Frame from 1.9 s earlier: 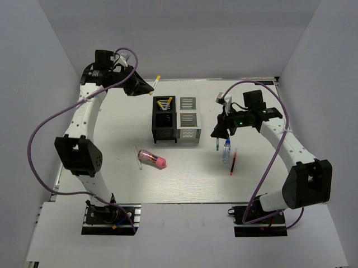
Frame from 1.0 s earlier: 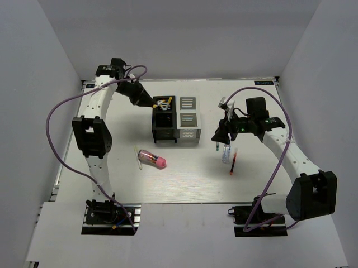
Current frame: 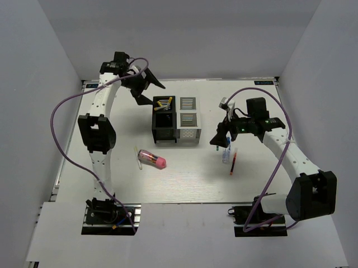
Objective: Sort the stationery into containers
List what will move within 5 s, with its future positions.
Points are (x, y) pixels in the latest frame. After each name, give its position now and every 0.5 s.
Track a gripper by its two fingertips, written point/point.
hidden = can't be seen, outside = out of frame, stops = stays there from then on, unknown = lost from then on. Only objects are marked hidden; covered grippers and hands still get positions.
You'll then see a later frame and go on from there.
white marker with pale yellow ends: (138, 157) (138, 157) (138, 157) (138, 157) (138, 157) (138, 157) (137, 158) (135, 161) (142, 124) (157, 102) (166, 99)
robot's left gripper: (156, 103)/(165, 88) (138, 107)/(149, 103) (129, 142)/(132, 140) (130, 156)/(136, 152) (130, 145)/(134, 141) (132, 153)/(139, 149) (132, 153)/(136, 151) (132, 154)/(133, 153) (140, 114)/(141, 114) (157, 80)/(158, 80) (165, 85)/(166, 85)
robot's right gripper: (210, 142)/(217, 130) (211, 130)/(212, 128) (190, 133)/(194, 124) (200, 122)/(210, 115) (208, 125)/(218, 118) (211, 126)/(220, 120) (212, 126)/(222, 120) (212, 126)/(222, 120) (215, 124)/(215, 124) (216, 127)/(216, 127) (218, 127)/(219, 126)

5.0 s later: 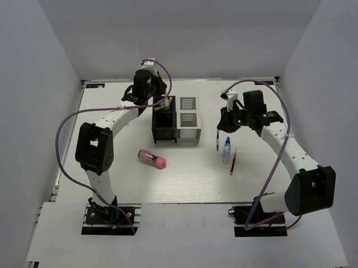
green pen: (218, 138) (218, 138) (218, 138) (218, 138) (218, 138) (218, 131) (218, 123) (199, 93) (183, 94) (185, 104) (185, 104)
clear bottle with blue cap: (227, 151) (227, 151) (227, 151) (227, 151) (227, 151) (230, 151) (234, 152) stops
robot's left gripper: (165, 85)/(166, 85) (161, 94)/(169, 94) (153, 80)/(170, 80) (141, 115)/(156, 112) (134, 140)/(148, 136) (134, 141)/(149, 137) (140, 143)/(153, 139) (142, 146)/(155, 142) (142, 150)/(153, 146) (143, 150)/(155, 146) (147, 149)/(158, 145)
robot's right gripper: (218, 127)/(219, 126) (218, 127)/(222, 125) (218, 129)/(225, 126) (217, 134)/(226, 132) (216, 136)/(224, 135) (218, 137)/(220, 137) (218, 125)/(218, 125) (193, 88)/(193, 88) (183, 97)/(183, 97) (183, 95)/(192, 84) (222, 123)/(226, 122)

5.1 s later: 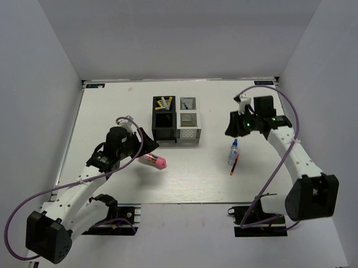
red pen: (235, 162) (235, 162) (235, 162) (236, 162) (237, 156) (232, 116) (204, 94) (188, 92) (194, 101) stops
clear tube with pink cap: (152, 159) (152, 159) (152, 159) (152, 159) (152, 159) (152, 159) (152, 159) (152, 159) (152, 158) (154, 157) (158, 143)
clear bottle with blue cap: (233, 152) (233, 152) (233, 152) (227, 150) (219, 146) (210, 143) (204, 141) stops
robot's left gripper: (148, 149)/(158, 145) (150, 148)/(160, 145) (149, 149)/(159, 145) (148, 150)/(159, 147) (148, 151)/(158, 147) (148, 151)/(158, 147) (148, 151)/(159, 147) (144, 160)/(155, 152) (142, 161)/(153, 151) (144, 162)/(151, 153) (149, 151)/(156, 146)
robot's right gripper: (225, 133)/(230, 131) (240, 153)/(244, 152) (237, 161)/(244, 160) (233, 156)/(240, 157) (237, 156)/(237, 156) (232, 110)/(232, 110) (192, 81)/(192, 81) (186, 91)/(187, 90) (189, 88)/(200, 79) (210, 132)/(222, 125) (220, 140)/(222, 139)

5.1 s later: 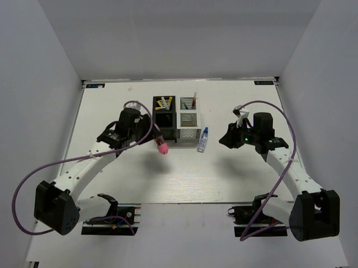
clear tube with pink cap: (159, 139) (157, 116) (159, 111) (162, 116) (162, 119) stops
clear bottle with blue cap: (203, 140) (203, 140) (203, 140) (203, 140) (203, 140) (203, 140) (205, 141) (207, 118) (197, 107) (187, 114) (192, 121)
robot's left gripper: (152, 137)/(160, 133) (150, 98)/(159, 97) (151, 102)/(160, 103) (153, 107)/(166, 108) (144, 100)/(161, 100) (122, 130)/(139, 125) (125, 136)/(141, 130) (130, 138)/(145, 134) (131, 139)/(146, 134) (131, 139)/(146, 134) (134, 139)/(149, 134)
robot's right gripper: (220, 140)/(223, 139) (220, 143)/(224, 141) (218, 145)/(224, 142) (213, 134)/(219, 133) (203, 127)/(212, 127) (203, 133)/(212, 133) (203, 137)/(209, 138) (213, 121)/(219, 120) (189, 102)/(193, 98) (182, 109)/(190, 102) (194, 104)/(196, 102)

